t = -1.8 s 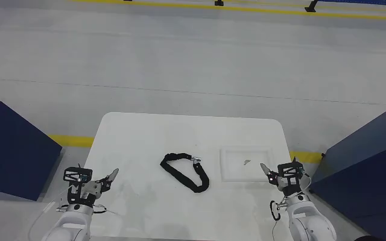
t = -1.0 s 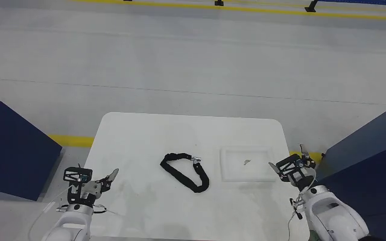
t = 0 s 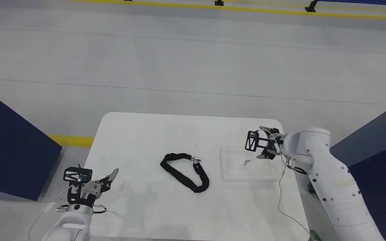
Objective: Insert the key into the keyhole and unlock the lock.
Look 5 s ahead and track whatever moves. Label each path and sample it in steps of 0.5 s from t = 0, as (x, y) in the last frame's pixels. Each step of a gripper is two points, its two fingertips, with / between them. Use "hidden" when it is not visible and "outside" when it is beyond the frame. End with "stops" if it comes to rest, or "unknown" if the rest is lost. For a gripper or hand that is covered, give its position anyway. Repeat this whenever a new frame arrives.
small metal key: (247, 162) (247, 162) (247, 162) (247, 162) (247, 162) (247, 161) (246, 160) (245, 160) (244, 159) (248, 165) (252, 173)
robot's right gripper: (257, 160)/(264, 127) (254, 169)/(255, 138) (249, 167)/(249, 150) (247, 167)/(247, 154) (246, 165)/(246, 161) (245, 163)/(245, 163) (246, 162)/(246, 162) (246, 162)/(246, 161) (246, 160)/(246, 159) (249, 165)/(249, 164) (258, 175)/(258, 175)

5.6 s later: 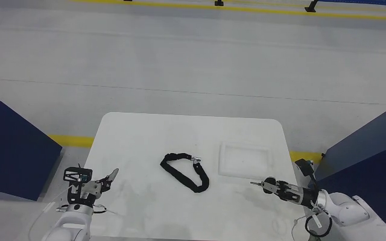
robot's left gripper: (79, 165)/(119, 170) (81, 164)/(120, 170) (132, 145)/(160, 167) (167, 141)/(180, 169) (169, 144)/(181, 172) (176, 142)/(184, 172) (181, 144)/(186, 173) (184, 149)/(187, 172) (187, 151)/(189, 165) (186, 156)/(188, 169) (186, 153)/(189, 166)

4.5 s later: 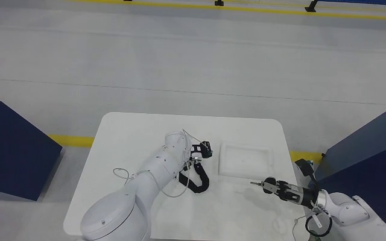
robot's left gripper: (186, 156)/(188, 169) (186, 153)/(189, 166) (184, 153)/(187, 165) (183, 155)/(186, 167) (185, 149)/(190, 165) (183, 143)/(191, 171) (182, 142)/(192, 169) (180, 146)/(189, 171) (183, 160)/(186, 169) (186, 156)/(190, 166) (184, 165)/(187, 172)

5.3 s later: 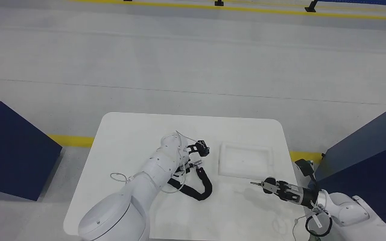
black chain lock: (187, 179) (187, 181) (188, 176) (187, 164) (186, 156) (182, 156) (176, 156) (175, 155) (179, 156) (189, 160) (191, 160)
robot's left gripper: (185, 162)/(189, 171) (185, 167)/(187, 171) (186, 161)/(186, 162) (186, 140)/(187, 141) (185, 135)/(185, 136) (175, 139)/(176, 140) (177, 136)/(177, 137) (177, 136)/(178, 137) (186, 134)/(187, 134) (199, 142)/(199, 142) (200, 146)/(201, 146)

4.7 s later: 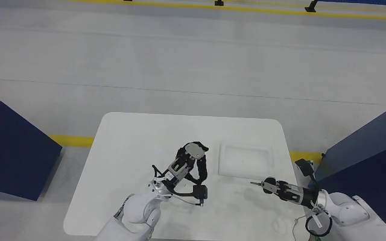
black chain lock: (192, 162) (191, 158) (192, 166) (193, 175) (191, 173) (183, 175) (183, 171) (179, 169) (175, 164) (172, 161) (172, 160)
robot's left gripper: (200, 146)/(201, 146) (198, 144)/(199, 144) (197, 153)/(197, 153) (196, 163)/(196, 163) (194, 161)/(195, 162) (180, 159)/(181, 159) (178, 151)/(179, 151) (175, 148)/(175, 148) (169, 142)/(169, 142) (167, 138)/(167, 139) (165, 137)/(166, 137)

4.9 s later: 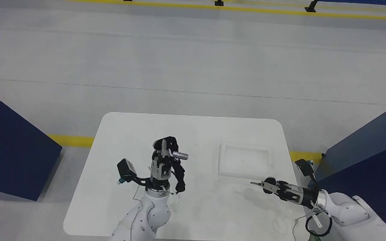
small metal key: (257, 184) (257, 184) (257, 184) (256, 182) (247, 176) (226, 167) (214, 165) (204, 161) (194, 158) (192, 156) (190, 156)
robot's right gripper: (262, 184)/(262, 184) (262, 184)/(262, 184) (262, 184)/(262, 184) (262, 184)/(262, 184) (255, 172)/(255, 172) (231, 168)/(231, 167) (222, 166)/(222, 166) (210, 165)/(209, 165) (199, 159)/(199, 159) stops

